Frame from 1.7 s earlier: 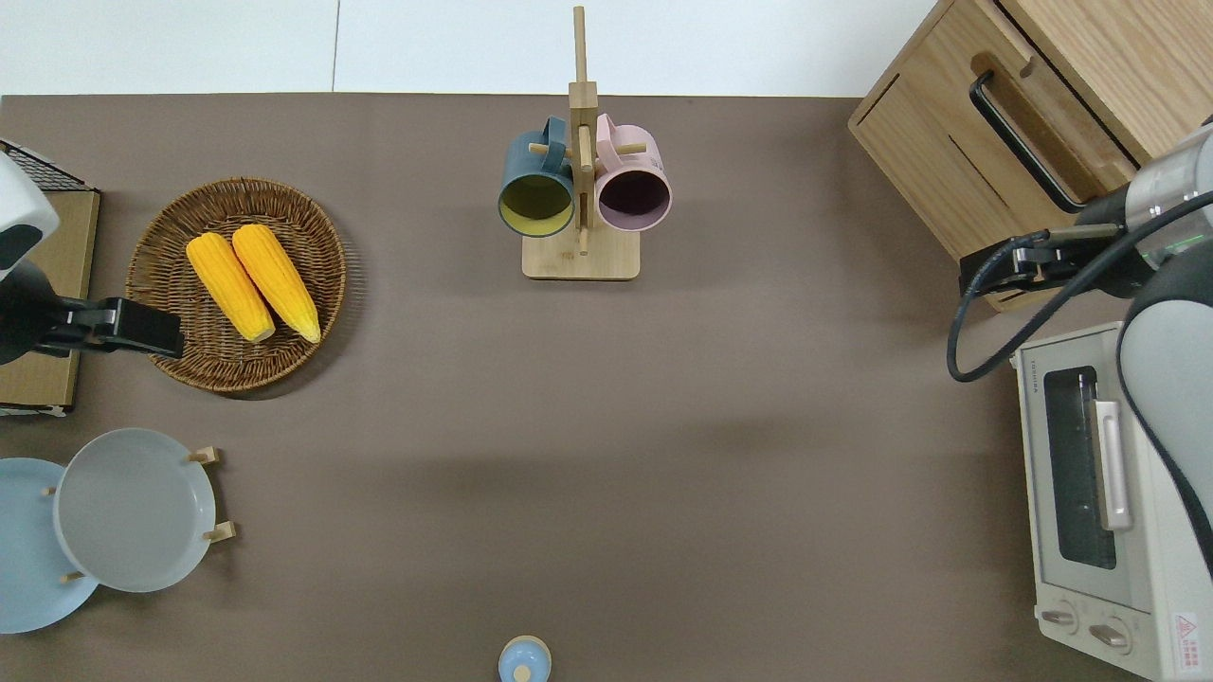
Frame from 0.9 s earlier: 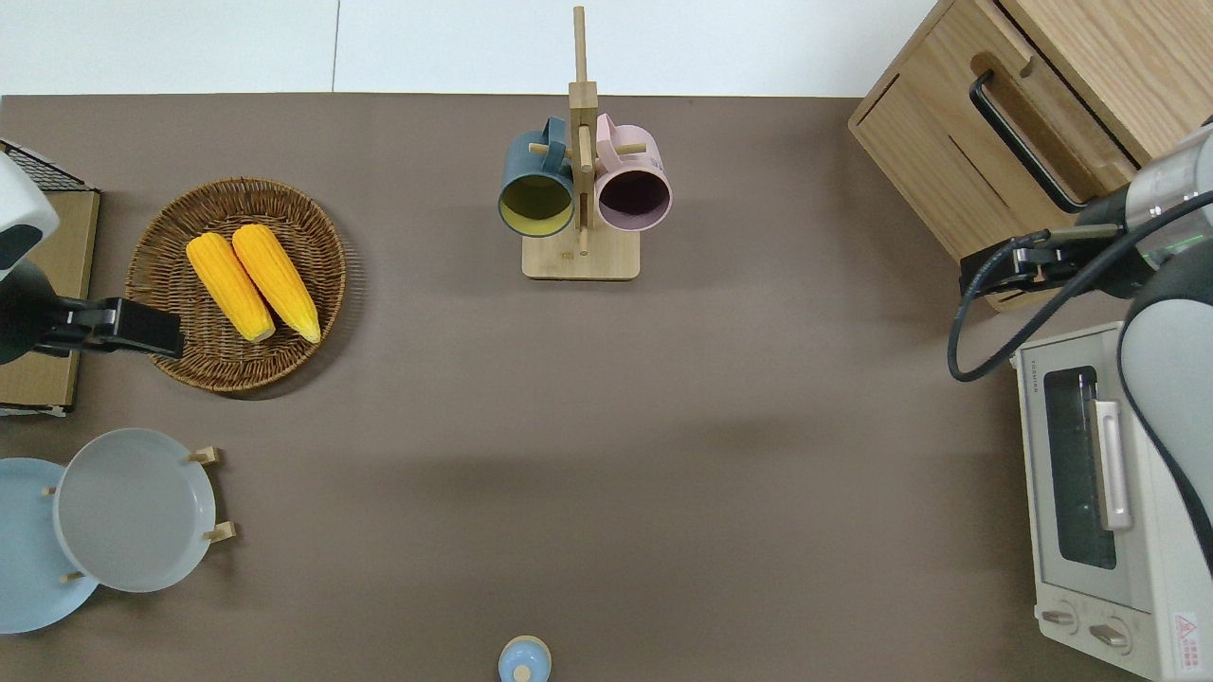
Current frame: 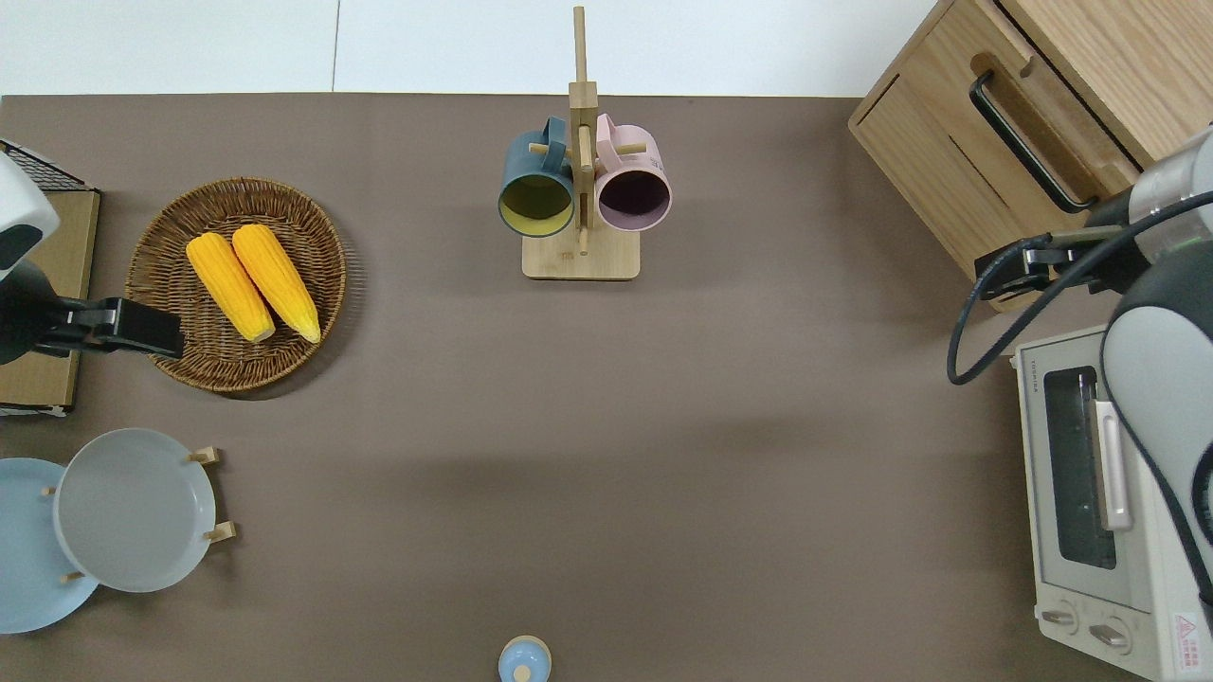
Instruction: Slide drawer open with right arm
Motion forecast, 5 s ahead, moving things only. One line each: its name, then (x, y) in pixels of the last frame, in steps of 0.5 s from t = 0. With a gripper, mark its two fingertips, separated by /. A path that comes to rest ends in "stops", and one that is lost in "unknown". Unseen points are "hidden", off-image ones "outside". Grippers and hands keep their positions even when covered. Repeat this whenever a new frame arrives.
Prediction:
right gripper: (978, 263)/(982, 288) (944, 267)/(948, 290) (953, 252)/(959, 274) (1015, 191)/(1026, 213) (968, 147)/(981, 166) (986, 124)/(997, 140) (1018, 105)/(1029, 120) (1028, 102)/(1039, 117) (1029, 102)/(1041, 117) (1026, 104)/(1036, 118) (1015, 110)/(1025, 124)

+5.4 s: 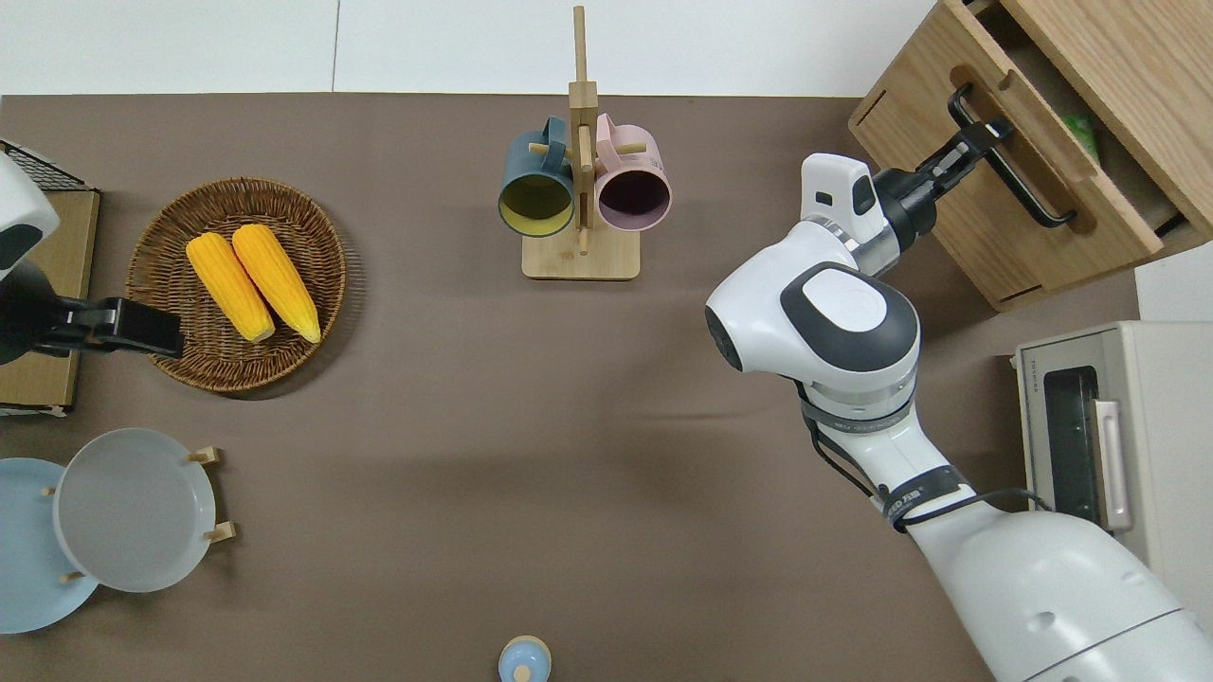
wooden drawer with black handle: (1105, 98) (1066, 125) (1032, 148) (1000, 169) (972, 188) (960, 197) (951, 203) stops
small green packet: (1073, 148) (1027, 178) (990, 202) (953, 225) (923, 247) (910, 256) (900, 263) stops
right gripper: (997, 123)/(1006, 136) (949, 153)/(959, 167) (909, 179)/(918, 192) (871, 204)/(880, 217) (839, 225)/(848, 238) (824, 235)/(834, 249) (813, 243)/(823, 258) (806, 237)/(817, 253) (800, 231)/(811, 248) (799, 239)/(810, 256) (788, 243)/(800, 263)

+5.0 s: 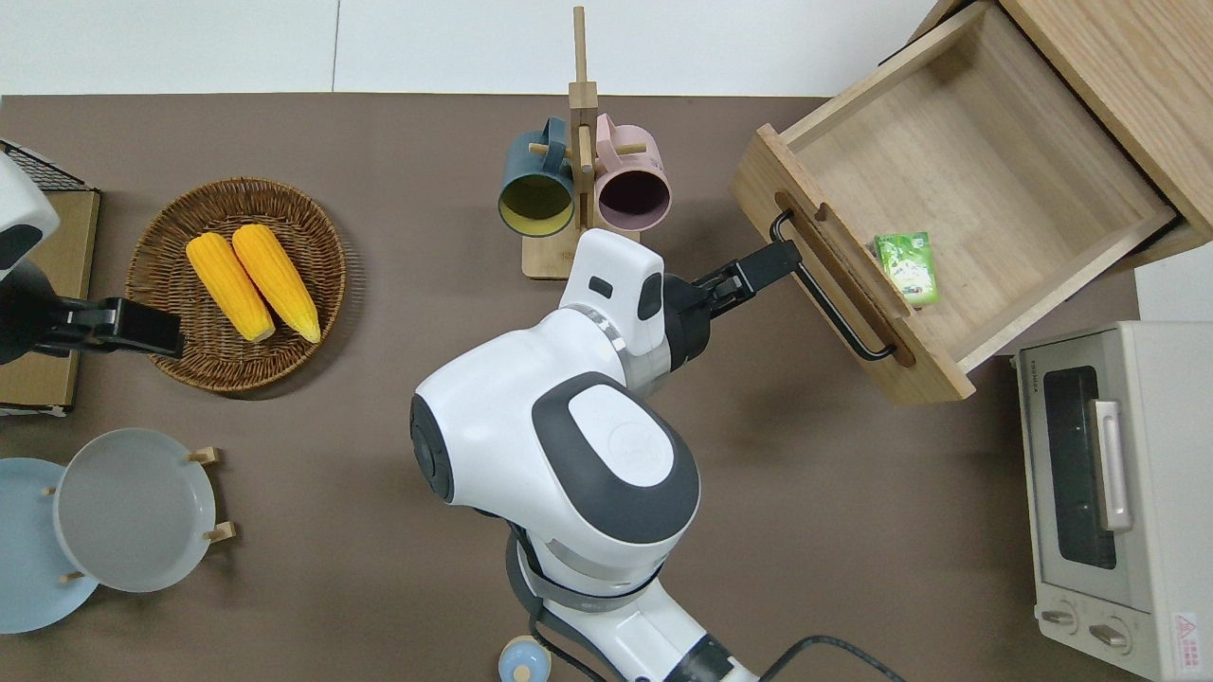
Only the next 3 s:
right gripper: (788, 243)/(800, 263) (781, 257)/(788, 278) (773, 271)/(777, 294) (883, 264)/(887, 287) (968, 278)/(972, 303) (976, 281)/(979, 305) (980, 282)/(984, 307)

